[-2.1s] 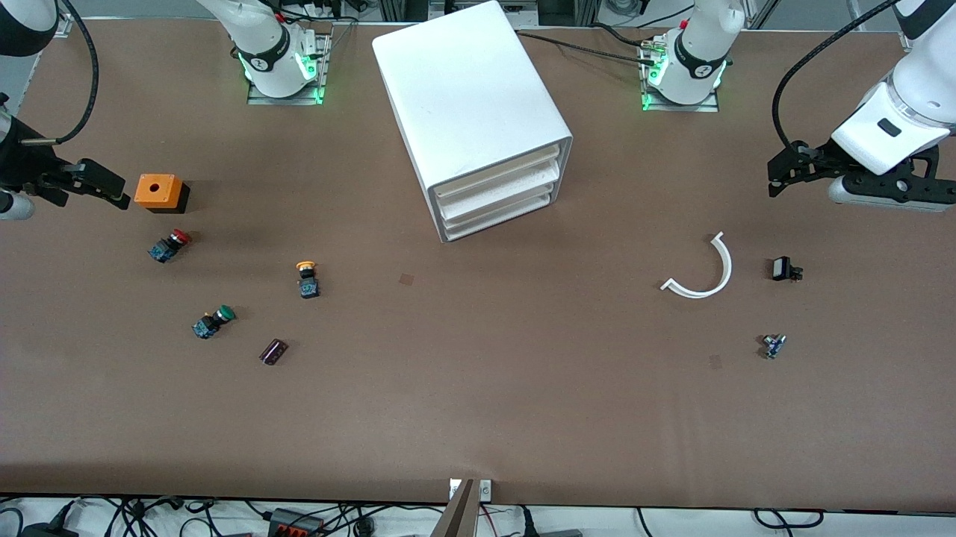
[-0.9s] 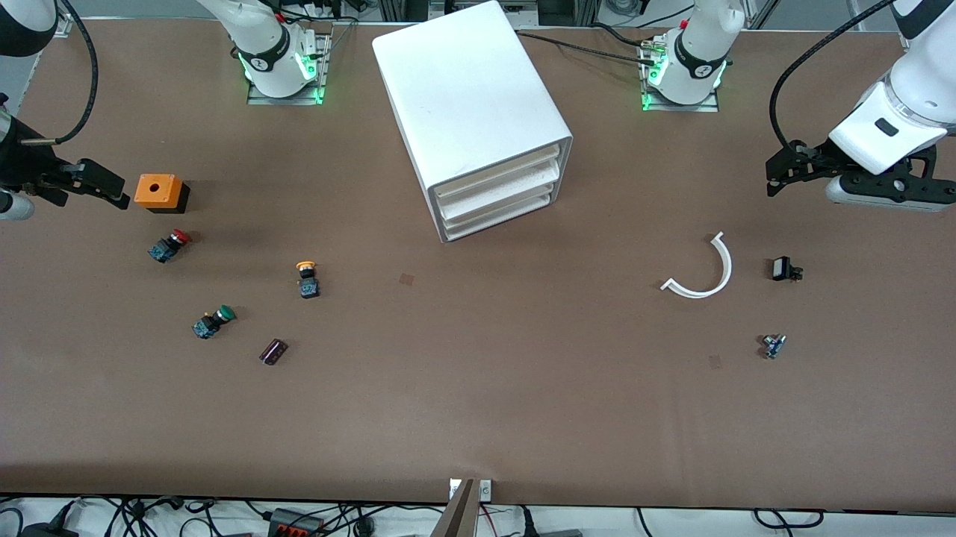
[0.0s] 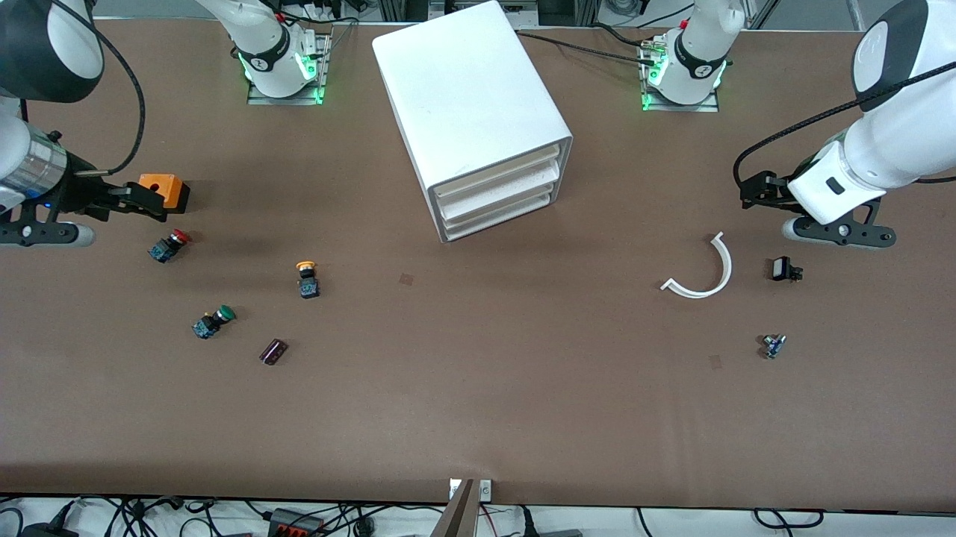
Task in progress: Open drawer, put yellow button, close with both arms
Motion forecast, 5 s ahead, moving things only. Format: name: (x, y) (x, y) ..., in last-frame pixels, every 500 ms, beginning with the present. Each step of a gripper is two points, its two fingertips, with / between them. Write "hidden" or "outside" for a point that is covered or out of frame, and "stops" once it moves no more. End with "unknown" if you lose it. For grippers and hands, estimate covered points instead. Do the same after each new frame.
yellow push button: (308, 279) (308, 279) (308, 279) (308, 279) (308, 279) (308, 279) (308, 279) (308, 279) (302, 286) (312, 286) (343, 274)
white drawer: (474, 109) (474, 109) (474, 109) (474, 109) (474, 109) (474, 109) (474, 109) (474, 109) (492, 150) (503, 175) (511, 191)
robot's left gripper: (745, 204)/(799, 211) (671, 169)/(720, 186) (577, 141)/(611, 167) (539, 168)/(558, 194) (528, 168)/(538, 188) (513, 157)/(520, 174) (506, 161)/(512, 172) (506, 163)/(508, 166) (523, 197)/(525, 200) (545, 238)/(547, 241) (553, 239)/(561, 255)
robot's right gripper: (108, 216)/(162, 217) (136, 227)/(188, 226) (189, 242)/(239, 240) (235, 260)/(282, 256) (265, 279)/(307, 270) (288, 289)/(327, 279) (289, 286)/(327, 276) (291, 281)/(327, 271) (291, 287)/(308, 283) (279, 291)/(298, 289) (335, 270)/(353, 275)

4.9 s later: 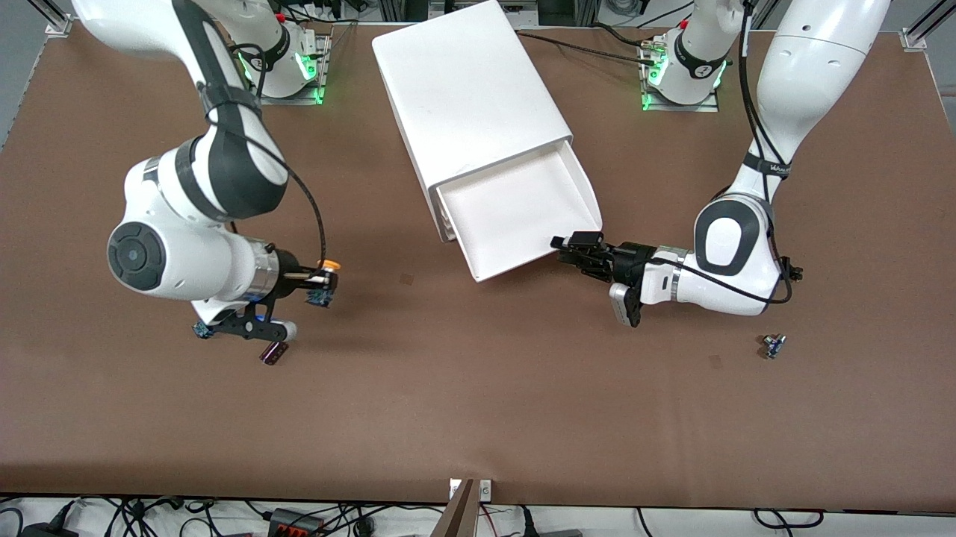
yellow push button: (323, 283) (392, 255) (454, 231) (506, 212) (516, 214) stops
robot's left gripper: (551, 242)/(557, 255) (580, 226)/(606, 244) (652, 241)/(694, 260) (684, 258)/(733, 268) (687, 265)/(738, 265) (685, 263)/(736, 266) (679, 261)/(730, 266) (680, 261)/(731, 266) (656, 279)/(707, 279) (579, 305)/(624, 291) (535, 288)/(576, 270)
robot's right gripper: (316, 278)/(335, 281) (393, 240)/(410, 251) (471, 205)/(484, 221) (504, 203)/(513, 220) (517, 203)/(524, 220) (510, 194)/(524, 233) (482, 203)/(499, 247) (385, 220)/(419, 257) (276, 261)/(319, 287) (175, 284)/(221, 297) (94, 276)/(147, 283)

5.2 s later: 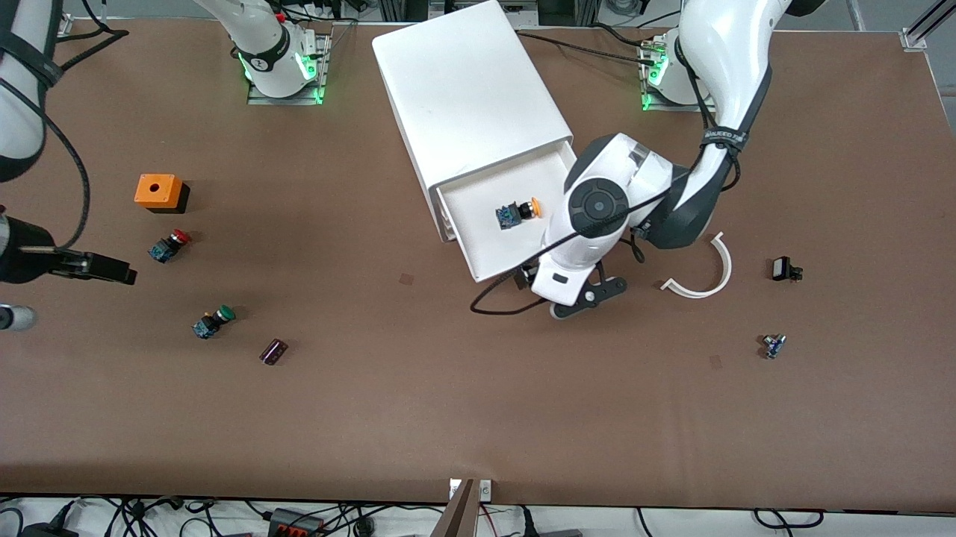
yellow push button: (518, 213) (504, 188) (496, 169) hidden hidden hidden hidden hidden hidden hidden hidden
white drawer: (511, 191) (497, 162) (487, 140) (479, 121) (475, 112) stops
robot's left gripper: (529, 282)/(570, 264) (504, 240)/(545, 226) (496, 215)/(538, 203) (488, 200)/(529, 189) (485, 192)/(527, 182) (493, 198)/(534, 186) (561, 236)/(608, 226) (695, 260)/(747, 263) (784, 232)/(841, 243) (786, 194)/(848, 205) (786, 185)/(847, 201)
robot's right gripper: (77, 272)/(132, 278) (34, 252)/(94, 257) (49, 234)/(107, 238) (65, 212)/(122, 215) (72, 194)/(129, 197) (70, 187)/(127, 190) (66, 178)/(123, 181) (69, 181)/(126, 184) (71, 193)/(127, 197) stops

